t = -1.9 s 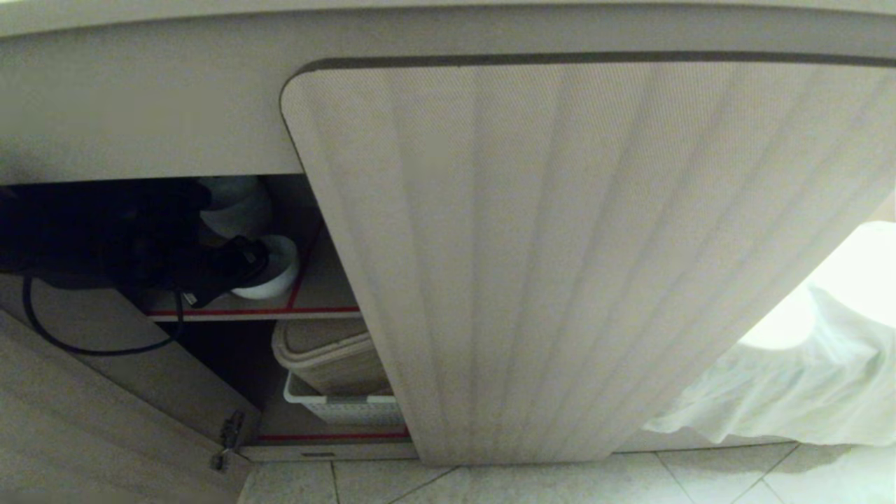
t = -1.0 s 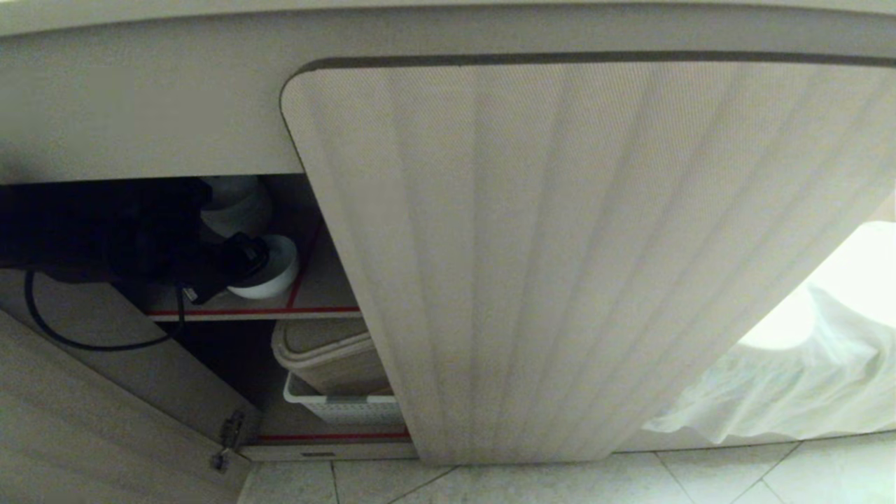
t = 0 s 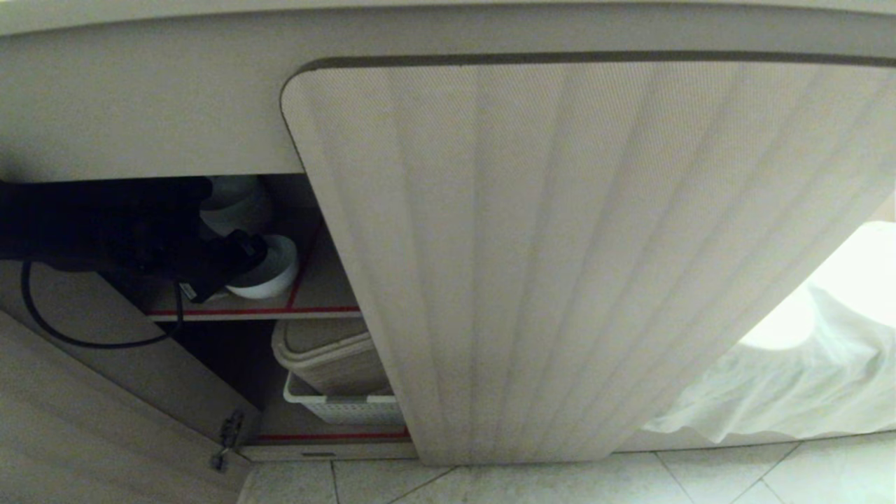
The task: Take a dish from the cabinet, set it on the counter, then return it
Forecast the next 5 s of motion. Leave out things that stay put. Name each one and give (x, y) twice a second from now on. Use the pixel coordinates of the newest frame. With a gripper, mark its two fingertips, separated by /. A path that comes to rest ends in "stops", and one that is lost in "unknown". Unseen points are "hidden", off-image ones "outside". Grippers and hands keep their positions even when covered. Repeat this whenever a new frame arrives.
white bowl: (263, 267) (263, 267) (263, 267) (263, 267) (273, 249) (272, 251) (269, 255) (269, 259) (268, 269) (267, 285) (265, 300)
robot's left gripper: (219, 294)/(272, 254) (219, 296)/(272, 256) (219, 295)/(272, 255) (228, 288)/(265, 261) (243, 273)/(249, 269) (242, 275)/(248, 271) (240, 281)/(246, 277) (238, 282)/(244, 277) (238, 284)/(245, 279) (236, 294)/(243, 289) (230, 324)/(237, 320)

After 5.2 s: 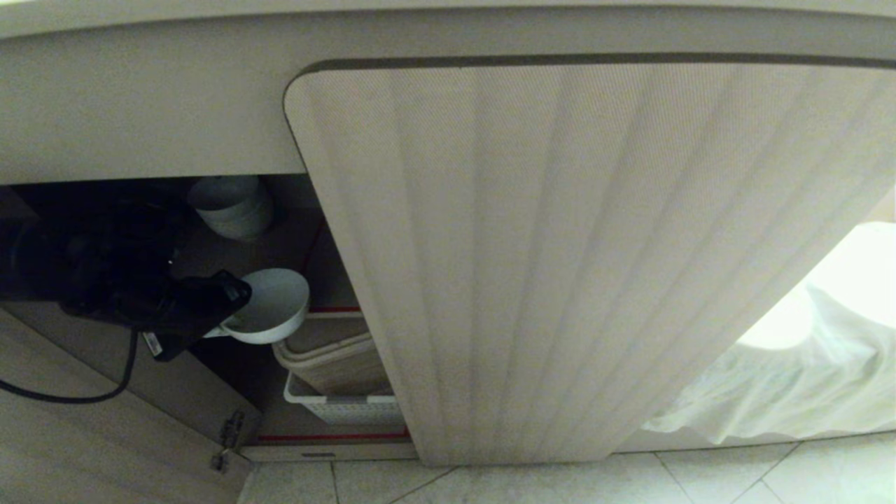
white bowl: (265, 307) (256, 328) (248, 350) (230, 378) (206, 417) (177, 458) (169, 474) (168, 479) (172, 487) (174, 499) (174, 501)
robot's left gripper: (228, 329)/(236, 324) (220, 350)/(228, 344) (210, 378)/(218, 372) (190, 409)/(199, 402) (161, 448)/(171, 440) (127, 501)/(137, 493) outside outside outside outside outside

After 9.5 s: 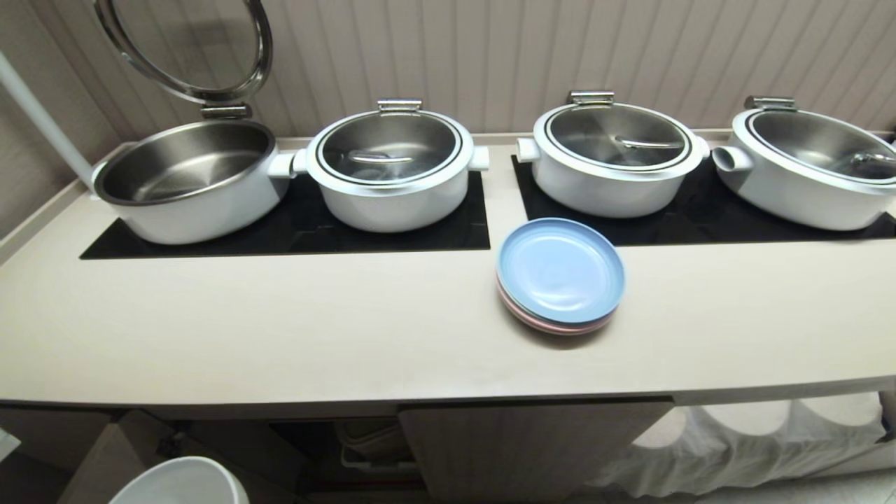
white bowl: (175, 503) (181, 497) (198, 476) (240, 413) (278, 362) (303, 330) (317, 319) (326, 316) (323, 318) (316, 322) (310, 323)
robot's left gripper: outside outside outside (199, 442)/(209, 436) (244, 378)/(252, 373) (271, 347)/(278, 343) (289, 335)/(296, 331) (297, 334)/(303, 330) (298, 335)/(305, 331) (284, 338)/(321, 314) (275, 339)/(328, 308)

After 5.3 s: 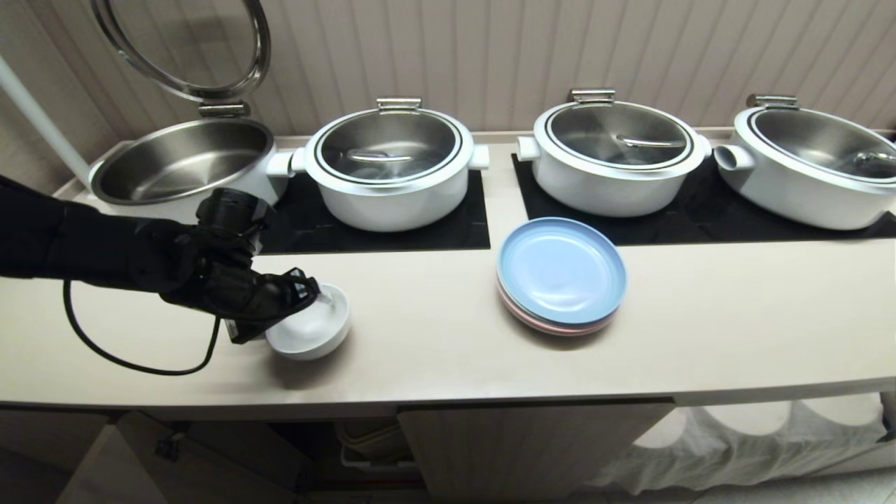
robot's left gripper: (273, 334)/(329, 301) (279, 317)/(335, 283) (269, 324)/(330, 288) (253, 320)/(318, 281) (237, 315)/(295, 280) (213, 308)/(216, 306) (86, 361)/(90, 361) outside/(1, 453) outside outside outside

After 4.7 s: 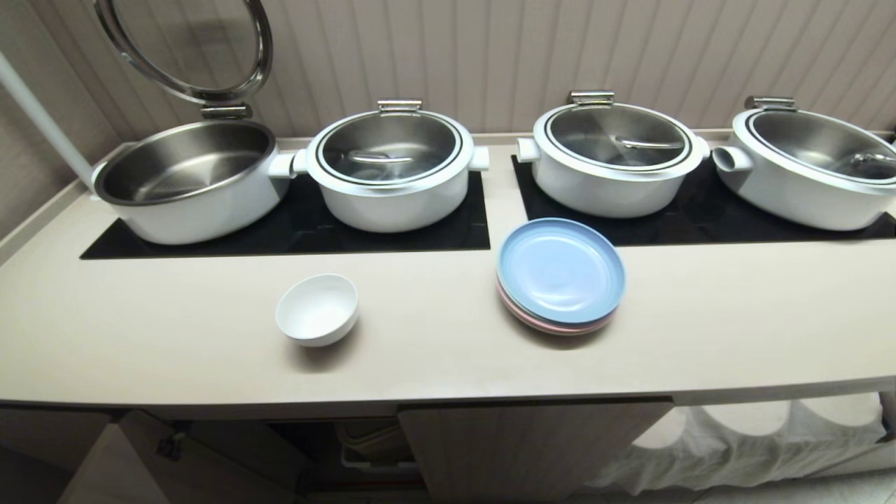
robot's left gripper: outside outside outside outside outside outside/(0, 427) (72, 410)/(75, 410) (143, 378)/(146, 378) (199, 332)/(202, 331) (210, 317)/(242, 312) (208, 313)/(269, 303)

